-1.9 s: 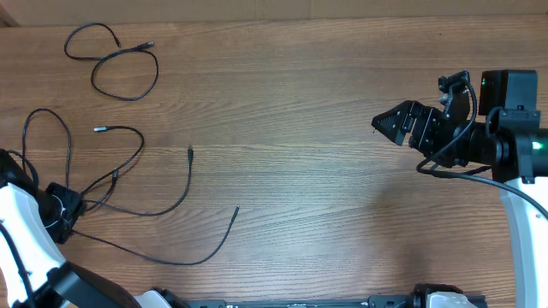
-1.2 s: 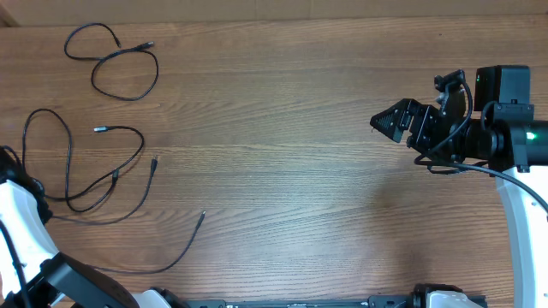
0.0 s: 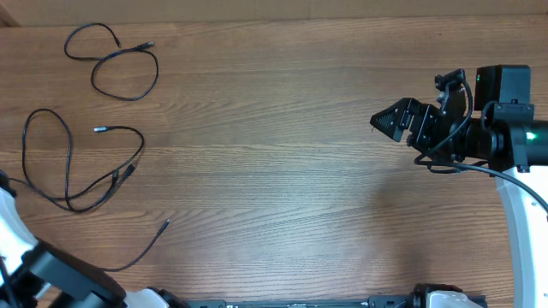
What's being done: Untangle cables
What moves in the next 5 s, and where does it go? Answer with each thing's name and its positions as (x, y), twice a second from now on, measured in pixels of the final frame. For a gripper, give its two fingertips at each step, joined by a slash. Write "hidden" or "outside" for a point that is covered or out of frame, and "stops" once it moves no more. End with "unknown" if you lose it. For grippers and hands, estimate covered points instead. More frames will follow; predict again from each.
robot's left gripper: outside (10, 161)/(10, 161) (79, 201)/(79, 201) (91, 210)/(91, 210) (89, 211)/(89, 211) (67, 210)/(68, 210) (80, 221)/(80, 221) (81, 224)/(81, 224) (85, 223)/(86, 223) (88, 224)/(88, 224) (86, 217)/(86, 216)

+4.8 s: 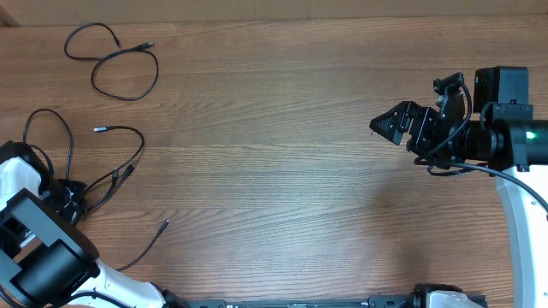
black cable with silver plug: (79, 161) (79, 159) (79, 159) (79, 159) (79, 159) (79, 159) (79, 159) (80, 157) (84, 153) (87, 147) (88, 137)
robot's left gripper: (84, 219)/(84, 219) (86, 212)/(86, 212) (86, 201)/(86, 201) (89, 191)/(89, 191) (69, 198)/(69, 198) (64, 205)/(64, 204) (62, 206)/(62, 206) (65, 201)/(65, 201) (75, 192)/(75, 192) (88, 189)/(88, 189) (95, 169)/(95, 169)

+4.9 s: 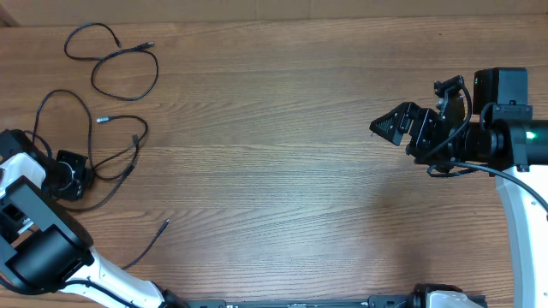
thin black cable with black plugs: (70, 220) (70, 220) (71, 221) (72, 224) (74, 226) (76, 225) (79, 223) (79, 222) (77, 221) (77, 214) (77, 207)
robot's left gripper: (93, 176)/(93, 176) (101, 177)/(101, 177) (107, 200)/(107, 200) (120, 225)/(120, 225) (98, 215)/(98, 215) (49, 197)/(60, 171) outside/(18, 168) (18, 195)/(21, 192) outside outside outside

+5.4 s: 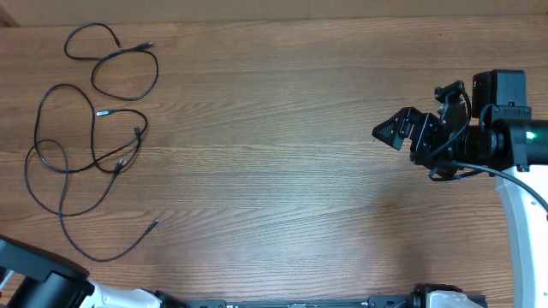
thin black cable with black plugs: (77, 202) (77, 202) (77, 202) (78, 203) (75, 212) (72, 224) (67, 224) stops
robot's left gripper: outside (26, 179)/(37, 163) (48, 163)/(67, 149) (64, 164)/(70, 159) (53, 184)/(53, 184) (25, 218)/(25, 218) outside outside outside (27, 180)/(31, 176) (82, 182)/(82, 182)

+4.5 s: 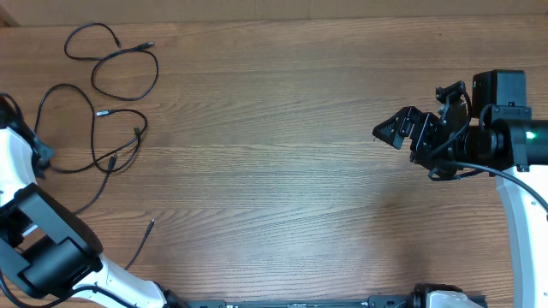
robot's left gripper: (27, 180)/(31, 176) (82, 182)/(82, 182) (105, 190)/(105, 190) (105, 221)/(105, 221) (88, 223)/(88, 223) (69, 203)/(93, 170) (88, 164)/(117, 133) (138, 174)/(181, 162) (152, 224)/(203, 231) (150, 240)/(204, 251) (150, 240)/(204, 251)
robot's right gripper: (380, 140)/(416, 159) (380, 141)/(416, 160) (380, 143)/(416, 162) (380, 143)/(416, 162) (380, 143)/(416, 162) (380, 141)/(416, 160) (380, 149)/(417, 168) (388, 168)/(428, 186) (414, 218)/(461, 228) (423, 227)/(472, 238) (423, 228)/(472, 239)

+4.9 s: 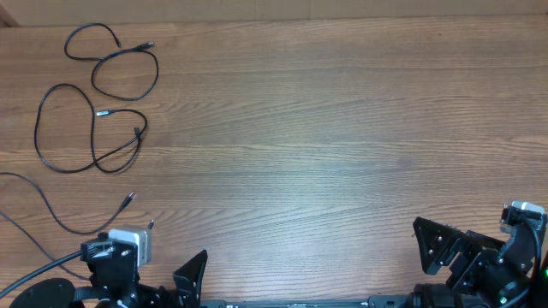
robot's right gripper: (423, 228)/(472, 239) (423, 228)/(472, 239) (430, 207)/(482, 218) (412, 196)/(464, 193) (398, 185)/(448, 177) (396, 178)/(445, 168) (391, 174)/(438, 165) (390, 176)/(436, 170) (397, 175)/(444, 171) stops

